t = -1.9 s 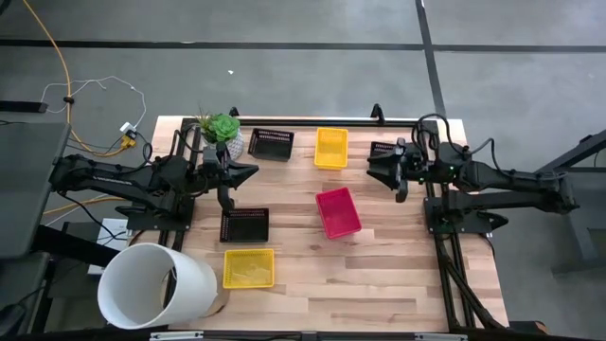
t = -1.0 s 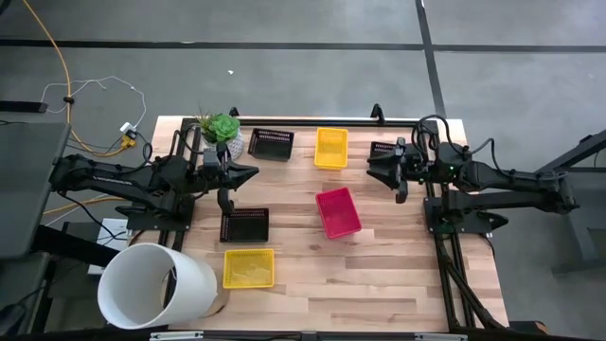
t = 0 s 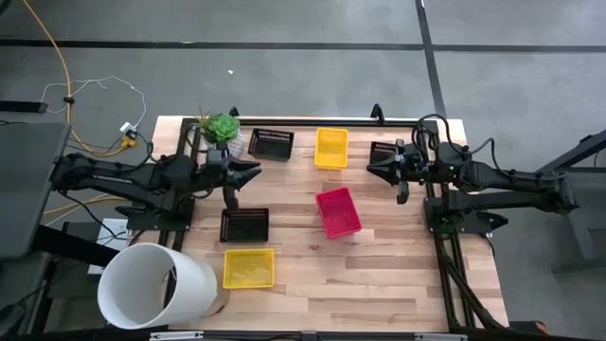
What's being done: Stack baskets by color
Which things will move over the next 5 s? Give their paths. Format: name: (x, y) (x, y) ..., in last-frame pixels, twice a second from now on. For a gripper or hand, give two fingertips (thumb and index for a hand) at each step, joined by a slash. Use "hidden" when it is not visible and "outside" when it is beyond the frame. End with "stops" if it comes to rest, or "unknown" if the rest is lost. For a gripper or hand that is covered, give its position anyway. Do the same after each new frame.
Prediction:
yellow plastic basket: (249, 268) (249, 268) (248, 268) (247, 267) (247, 267) (247, 268) (248, 271) (285, 228) (324, 161) (330, 146) (329, 145)
robot's left gripper: (260, 164)/(261, 170) (268, 198)/(268, 214) (260, 250)/(255, 267) (259, 245)/(257, 261) (256, 246)/(254, 260) (256, 248)/(255, 256) (256, 255)/(256, 255) (281, 217)/(281, 217) (315, 138)/(315, 138) stops
robot's right gripper: (367, 168)/(367, 168) (367, 168)/(367, 168) (367, 170)/(367, 170) (367, 172)/(367, 172) (367, 172)/(367, 172) (367, 172)/(367, 172) (367, 172)/(367, 172) (371, 163)/(371, 163) (378, 156)/(378, 156) stops

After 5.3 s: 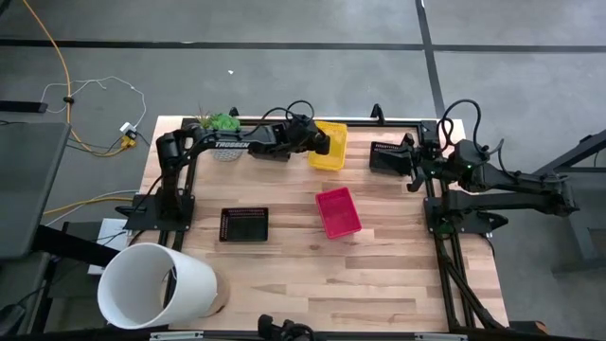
yellow plastic basket: (329, 145) (323, 154) (325, 163) stops
yellow plastic basket: (329, 151) (323, 157) (325, 164) stops
robot's left gripper: (314, 139)/(314, 139) (310, 146)/(310, 146) (313, 154)/(313, 154) (312, 152)/(317, 155) (316, 129)/(321, 135) (288, 154)/(288, 160) (263, 174)/(263, 174) stops

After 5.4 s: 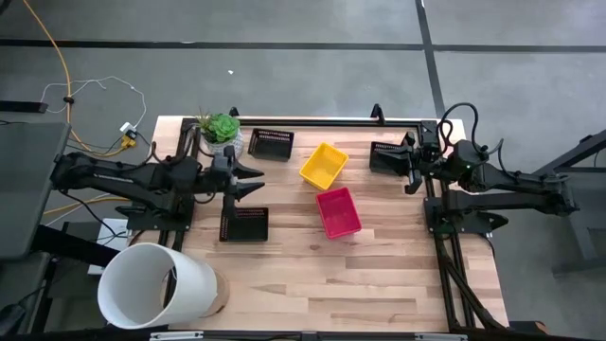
black plastic basket: (244, 224) (244, 224) (244, 224) (245, 223) (250, 207) (262, 171) (274, 134) (276, 141) (280, 149) stops
black plastic basket: (271, 145) (271, 145) (271, 145) (271, 145) (271, 145) (271, 145) (271, 145) (274, 148) (280, 152) stops
human hand: outside outside outside outside outside outside (219, 321)/(230, 302) (227, 325)/(238, 306) (228, 331)/(238, 314) (228, 330)/(240, 314) (232, 324)/(248, 307)
robot's left gripper: (264, 175)/(265, 183) (244, 196)/(245, 210) (249, 205)/(249, 218) (247, 206)/(247, 215) (261, 201)/(261, 201) (279, 124)/(279, 124) (275, 122)/(275, 122) (276, 127)/(276, 127) (284, 139)/(284, 139) stops

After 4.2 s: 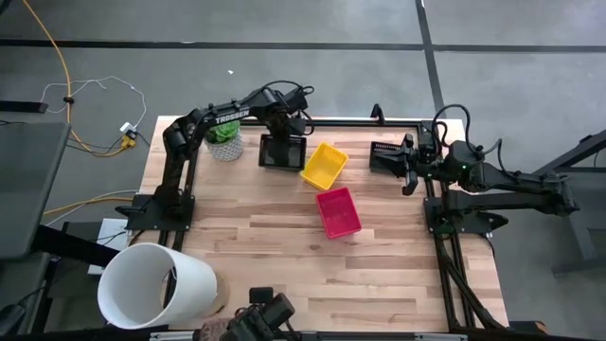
human hand: (226, 333)/(236, 318) (230, 328)/(243, 311) (234, 323)/(249, 304) (236, 321)/(250, 299) outside outside outside outside outside outside outside
robot's left gripper: (284, 142)/(284, 142) (284, 141)/(284, 141) (288, 141)/(288, 142) (290, 131)/(288, 141) (306, 129)/(306, 129) (294, 133)/(294, 133) (295, 139)/(295, 139) (303, 125)/(303, 125) (275, 150)/(275, 150) (257, 157)/(257, 157) (258, 157)/(258, 157)

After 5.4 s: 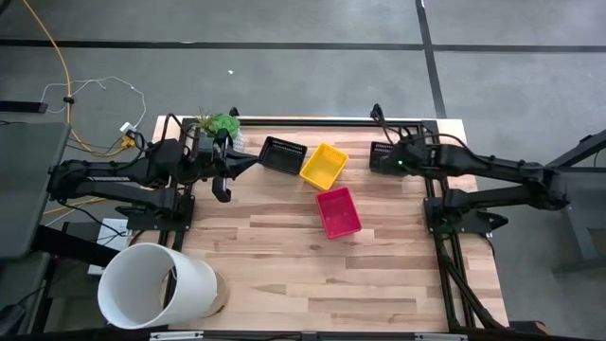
black plastic basket: (391, 158) (391, 158) (391, 158) (391, 159) (384, 149) (353, 143) (322, 138) (294, 141) (282, 143) stops
robot's right gripper: (396, 158)/(396, 158) (406, 161)/(418, 162) (404, 168)/(416, 172) (406, 167)/(413, 169) (401, 155)/(401, 155) (392, 125)/(392, 125) (342, 136)/(342, 136) (307, 152)/(307, 152) (298, 152)/(298, 152) stops

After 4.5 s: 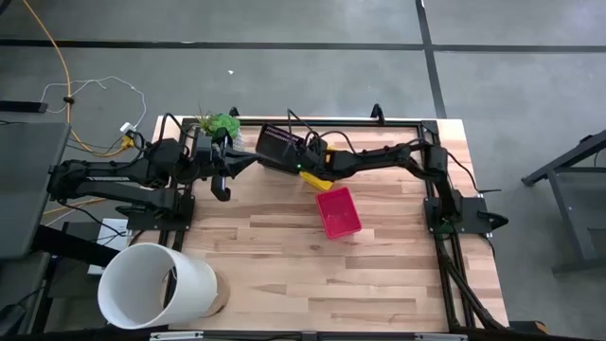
yellow plastic basket: (324, 166) (324, 166) (324, 166) (325, 166) (326, 166) (328, 166) (328, 166) (330, 166) (331, 166) stops
yellow plastic basket: (324, 167) (324, 167) (324, 167) (325, 167) (326, 167) (328, 167) (328, 167) (330, 167) (331, 167) stops
black plastic basket: (279, 146) (282, 147) (283, 148) (284, 148) (285, 149) (285, 150) (285, 152) (287, 154) stops
robot's right gripper: (294, 156)/(294, 156) (299, 156)/(299, 156) (303, 154)/(303, 154) (300, 159)/(300, 159) (301, 161)/(301, 161) (299, 160)/(299, 160) (299, 161)/(299, 161) (300, 162)/(300, 162) (298, 158)/(304, 160) (297, 152)/(306, 154) (311, 147)/(315, 147)

